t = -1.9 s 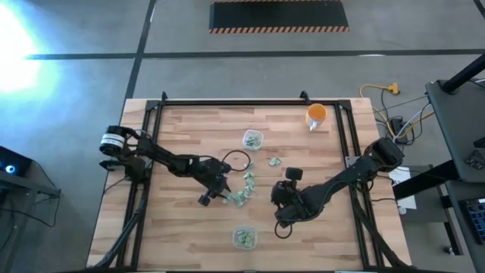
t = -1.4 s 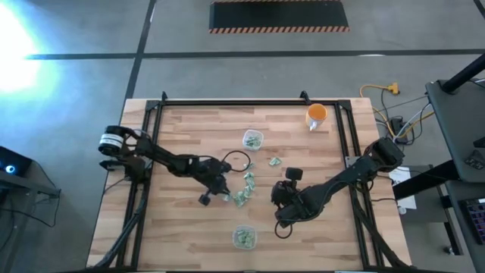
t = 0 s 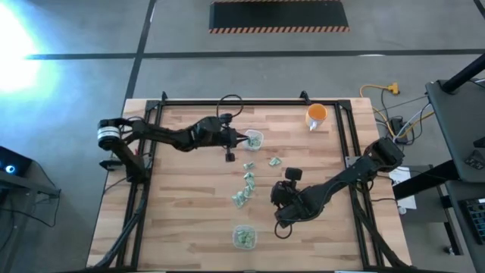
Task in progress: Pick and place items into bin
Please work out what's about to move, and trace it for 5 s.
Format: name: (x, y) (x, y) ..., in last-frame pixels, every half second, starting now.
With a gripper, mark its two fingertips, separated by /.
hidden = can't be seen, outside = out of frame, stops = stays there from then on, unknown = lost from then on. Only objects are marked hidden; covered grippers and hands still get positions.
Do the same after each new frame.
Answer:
robot's left gripper: (247, 137)/(247, 137) (254, 133)/(254, 133) (252, 133)/(252, 135) (249, 130)/(250, 136) (233, 149)/(232, 156) (215, 153)/(215, 161) (204, 156)/(203, 163) stops
robot's right gripper: (278, 187)/(278, 185) (278, 187)/(278, 185) (278, 187)/(279, 185) (278, 183)/(279, 181) (276, 172)/(277, 170) (275, 165)/(278, 156) (276, 165)/(279, 155) (274, 165)/(277, 156) (274, 166)/(277, 157) (275, 166)/(276, 162) (274, 166)/(274, 166)

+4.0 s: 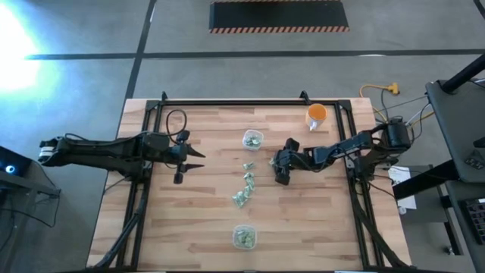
green wrapped candy: (274, 162) (274, 163) (273, 165) (265, 184) (263, 208) (256, 230) (245, 240) stops
robot's right gripper: (274, 166)/(277, 157) (275, 166)/(276, 162) (274, 166)/(274, 166) (267, 182)/(267, 181) (264, 211)/(264, 210) (260, 225)/(259, 225) (242, 239)/(242, 239) (242, 239)/(242, 238) (244, 238)/(242, 235) (246, 238)/(241, 232) (250, 217)/(248, 211)

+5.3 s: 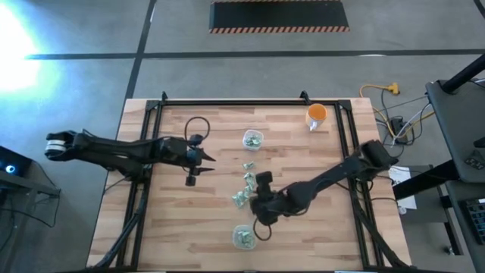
green wrapped candy: (249, 176) (249, 176) (249, 176) (249, 176) (249, 175) (249, 175) (250, 177) (252, 187) (252, 213) (249, 231) (245, 237)
robot's right gripper: (254, 197)/(254, 192) (253, 182)/(253, 177) (252, 178)/(252, 174) (252, 176)/(252, 172) (252, 177)/(252, 174) (254, 175)/(254, 175) (254, 175)/(254, 175) (255, 188)/(255, 188) (256, 212)/(256, 212) (254, 232)/(254, 232) (248, 240)/(248, 240)

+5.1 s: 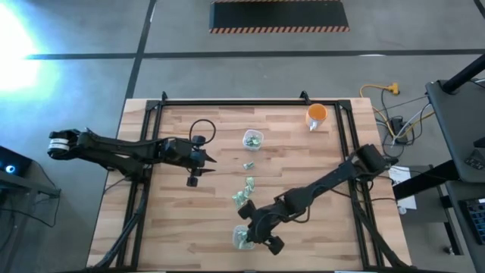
robot's left gripper: (216, 162)/(215, 169) (216, 162)/(215, 169) (216, 162)/(215, 169) (217, 162)/(216, 169) (225, 182)/(222, 189) (237, 172)/(237, 179) (244, 164)/(244, 170) stops
robot's right gripper: (247, 241)/(247, 241) (246, 241)/(246, 241) (248, 242)/(244, 237) (255, 212)/(253, 208) (264, 200)/(263, 197) stops

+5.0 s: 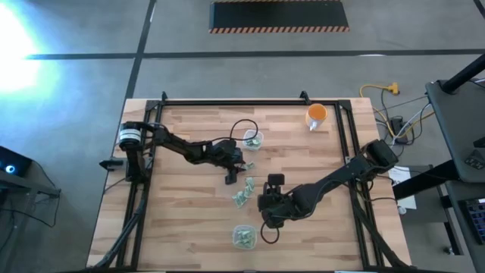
green wrapped candy: (249, 165) (248, 165) (247, 165) (247, 155) (247, 143) (248, 139) (252, 140) stops
robot's left gripper: (246, 164)/(246, 169) (246, 167)/(246, 167) (245, 167)/(245, 167) (243, 162)/(243, 162) (243, 142)/(243, 142) (248, 139)/(248, 139) (250, 141)/(250, 141) (249, 137)/(249, 140) (246, 137)/(246, 145) (234, 164)/(232, 172) (223, 186)/(219, 194)

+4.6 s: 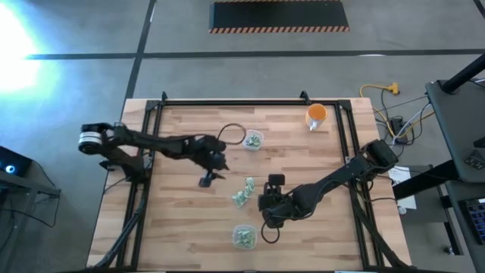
green wrapped candy: (236, 200) (236, 200) (236, 200) (238, 201) (239, 203) (236, 199) (235, 193) (241, 174) (247, 155) (254, 143) (254, 140)
robot's left gripper: (230, 169)/(227, 177) (223, 190)/(218, 198) (231, 197)/(227, 204) (241, 199)/(237, 206) (239, 200)/(237, 204) (237, 201)/(237, 201) (233, 192)/(233, 192) (238, 169)/(238, 169) (242, 146)/(242, 146) (253, 141)/(253, 141) (252, 136)/(252, 136)

